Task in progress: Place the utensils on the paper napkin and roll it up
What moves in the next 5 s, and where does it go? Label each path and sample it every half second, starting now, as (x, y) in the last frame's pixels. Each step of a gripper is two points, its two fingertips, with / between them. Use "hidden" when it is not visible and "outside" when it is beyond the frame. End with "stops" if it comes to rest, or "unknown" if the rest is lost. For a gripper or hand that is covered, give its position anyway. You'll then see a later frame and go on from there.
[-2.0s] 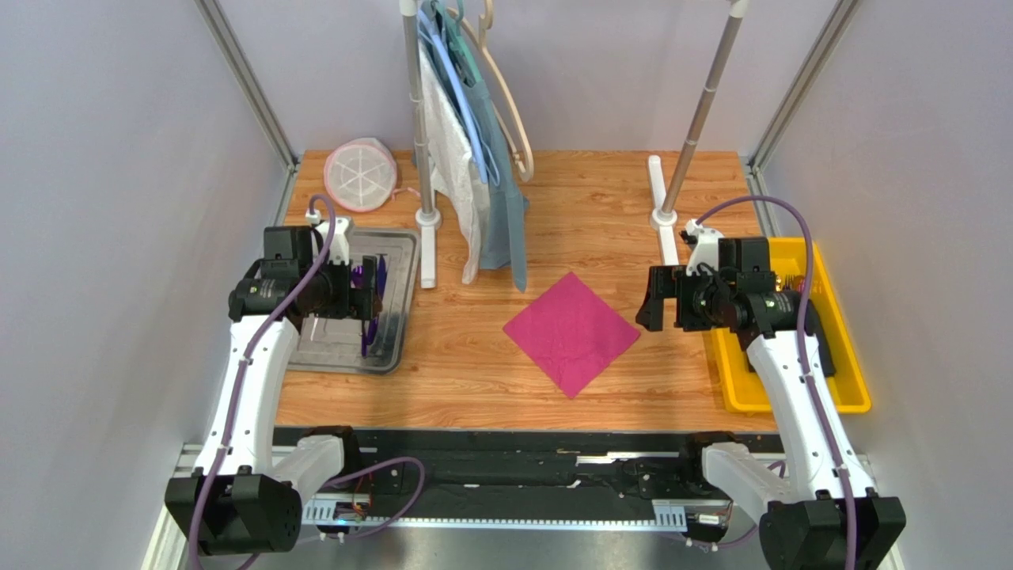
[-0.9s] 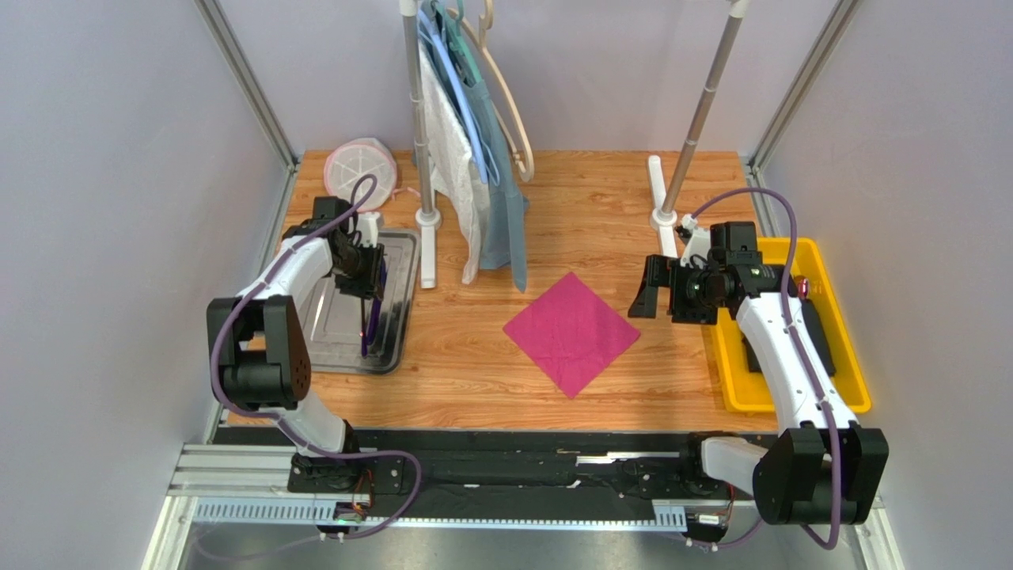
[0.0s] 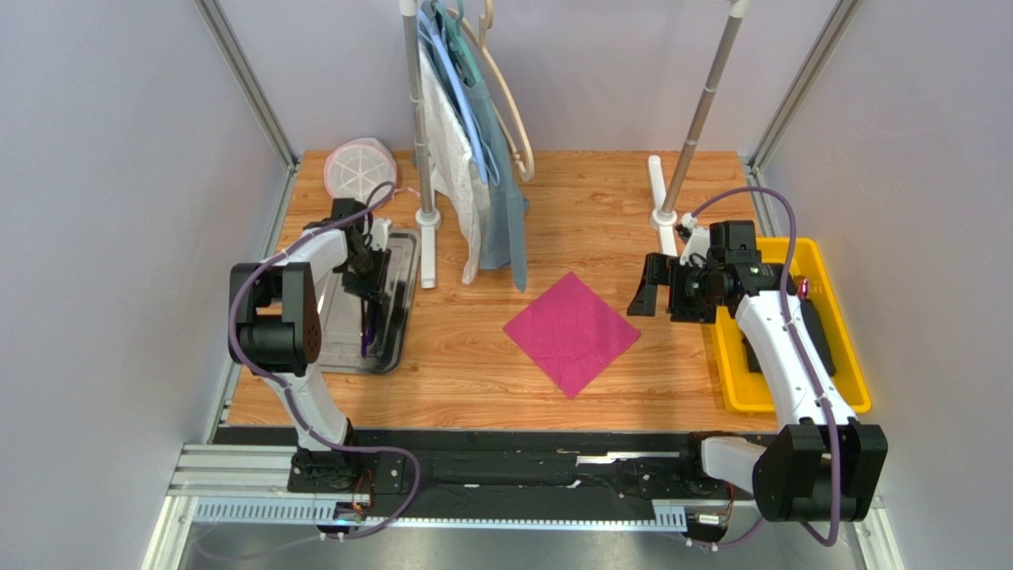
robot's right gripper: (630, 312)/(670, 317) (630, 313)/(670, 318) (630, 314)/(671, 319) (630, 313)/(671, 319) (630, 314)/(670, 319) (630, 314)/(670, 320) (630, 314)/(671, 320) (630, 314)/(671, 320) (627, 313)/(667, 319) (604, 292)/(638, 297) (600, 291)/(634, 295)

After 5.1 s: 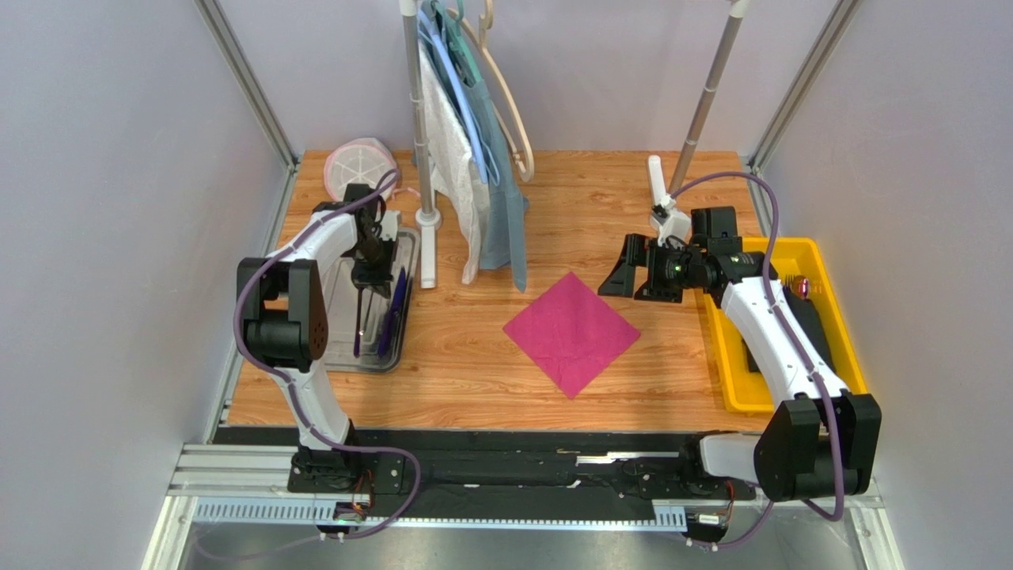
purple knife: (394, 312) (394, 312) (394, 312) (394, 312) (391, 310) (391, 309) (415, 331) (484, 337) (562, 318) (575, 306) (575, 309)
robot's left gripper: (390, 296)/(390, 296) (386, 307)/(393, 307) (388, 316)/(395, 317) (382, 316)/(396, 318) (387, 316)/(387, 316) (387, 307)/(387, 307) (413, 333)/(413, 333) (507, 358)/(507, 358) (581, 314)/(581, 314) stops
robot's right gripper: (600, 291)/(634, 295) (602, 293)/(637, 296) (604, 294)/(639, 298) (606, 296)/(641, 300) (607, 296)/(643, 300) (608, 296)/(644, 300) (608, 297)/(645, 300) (615, 295)/(654, 300) (650, 285)/(692, 295) stops

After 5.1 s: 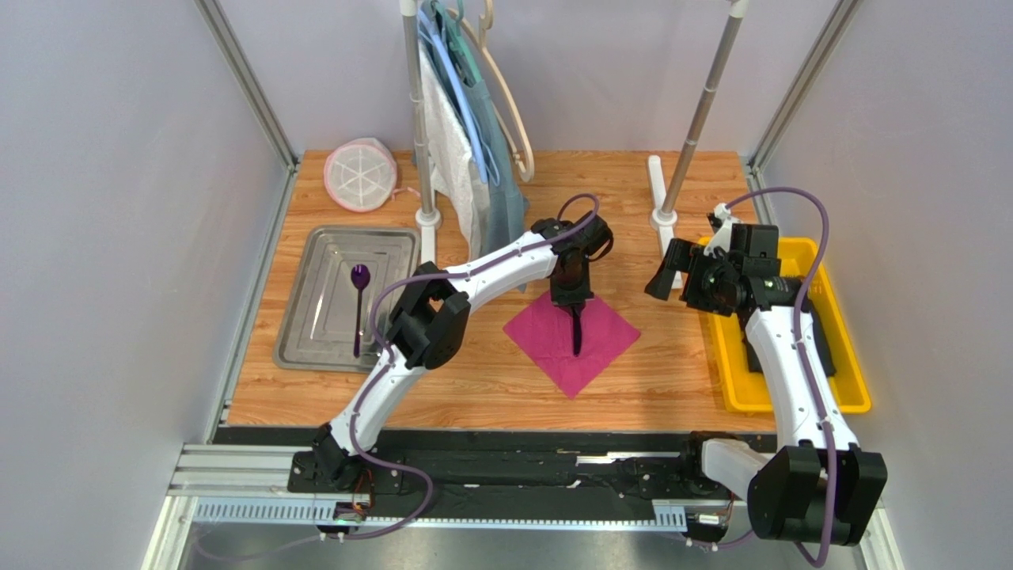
purple spoon: (358, 309) (358, 309) (358, 309) (358, 309) (358, 309) (358, 309) (358, 309) (358, 309) (359, 309) (360, 303) (419, 310)
robot's left gripper: (578, 314)/(578, 314) (579, 317)/(579, 317) (578, 315)/(579, 315) (572, 313)/(585, 311) (583, 304)/(597, 307) (523, 328)/(536, 345) (346, 293)/(371, 300) (346, 314)/(353, 314) (353, 305)/(361, 305) (358, 304)/(358, 304) (412, 305)/(412, 305)
robot's right gripper: (648, 289)/(690, 300) (647, 292)/(688, 303) (646, 295)/(687, 306) (645, 295)/(686, 306) (652, 289)/(693, 301) (676, 281)/(717, 298) (670, 286)/(710, 304) stops

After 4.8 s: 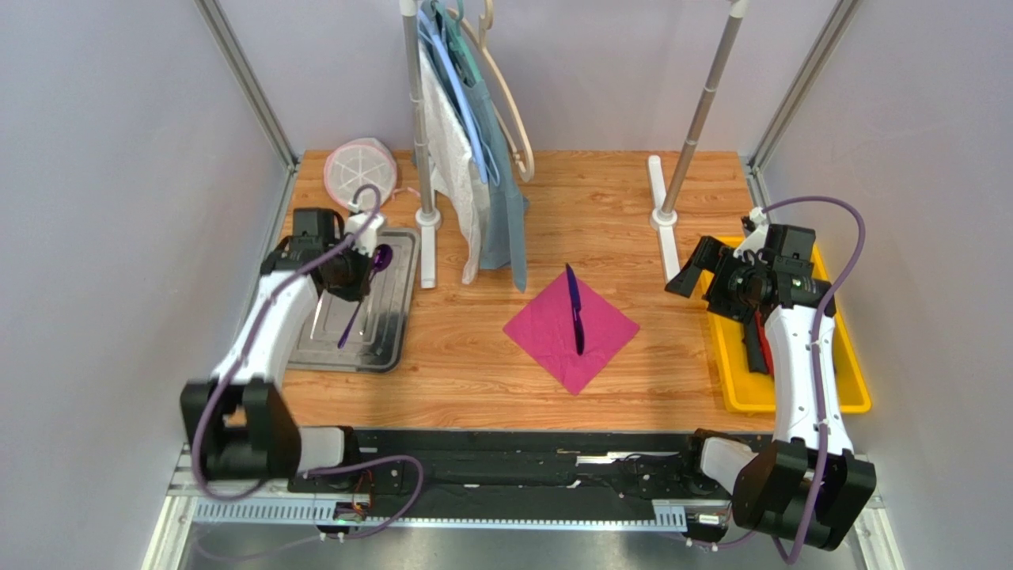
purple spoon: (364, 295) (510, 335) (542, 310) (565, 303) stops
robot's left gripper: (369, 292)/(369, 292) (515, 338)/(515, 338) (573, 301)/(573, 301) (568, 291)/(568, 291) (568, 301)/(568, 301) (569, 297)/(569, 297) (565, 299)/(571, 298) (569, 299)/(590, 300) (562, 336)/(586, 366) (562, 365)/(562, 386) (582, 385)/(578, 404)
robot's right gripper: (668, 287)/(708, 306) (669, 286)/(708, 305) (668, 285)/(707, 304) (655, 288)/(689, 306) (651, 290)/(683, 307) (651, 290)/(683, 307) (651, 290)/(684, 307) (652, 284)/(685, 302) (637, 285)/(665, 300) (613, 316)/(622, 321) (613, 324)/(620, 328)

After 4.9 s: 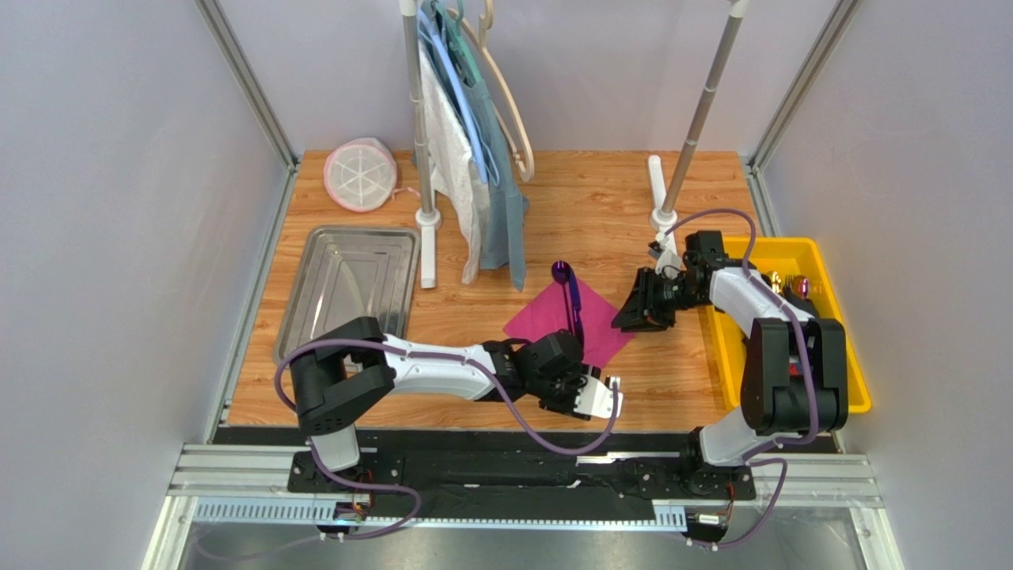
robot's left gripper: (582, 385)/(577, 404) (579, 392)/(576, 401) (580, 397)/(580, 397) (584, 394)/(584, 394) (579, 390)/(576, 404) (586, 379)/(584, 390) (572, 388)/(567, 406) (572, 390)/(568, 407) (576, 396)/(576, 396) (576, 392)/(576, 392) (570, 374)/(570, 374)

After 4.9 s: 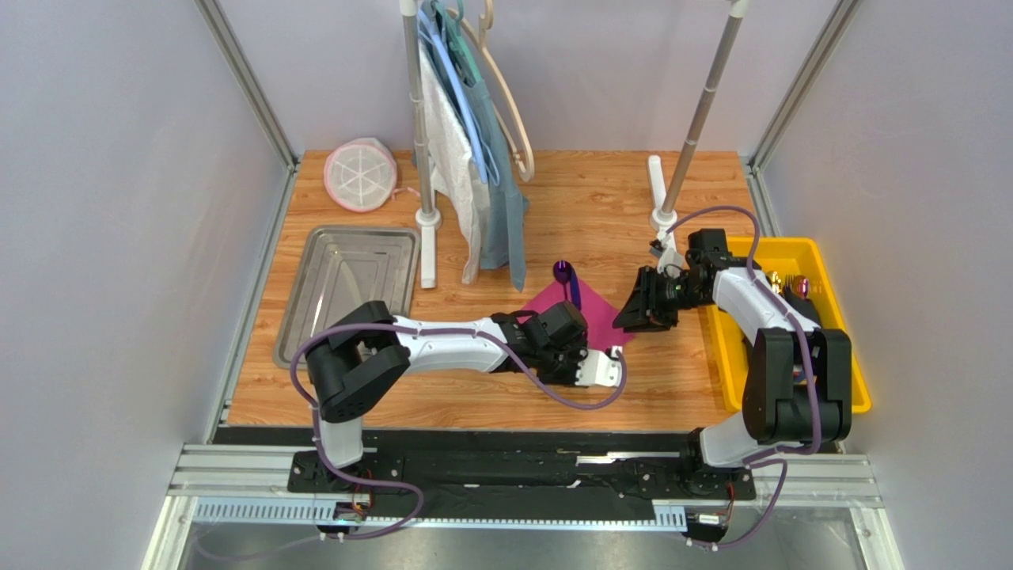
robot's left gripper: (571, 377)/(571, 377) (569, 351)/(568, 355) (570, 333)/(570, 345) (564, 336)/(564, 342) (565, 333)/(566, 339) (557, 340)/(558, 345) (553, 352)/(553, 357) (546, 360)/(546, 361) (545, 362)/(545, 362) (546, 363)/(546, 363) (564, 364)/(564, 364)
robot's right gripper: (614, 324)/(623, 328) (613, 324)/(623, 328) (605, 325)/(620, 332) (589, 333)/(603, 339) (595, 348)/(600, 349) (598, 350)/(598, 350) (601, 359)/(601, 359) (601, 357)/(605, 358) (592, 335)/(594, 335) (593, 362)/(594, 362) (594, 364)/(595, 364)

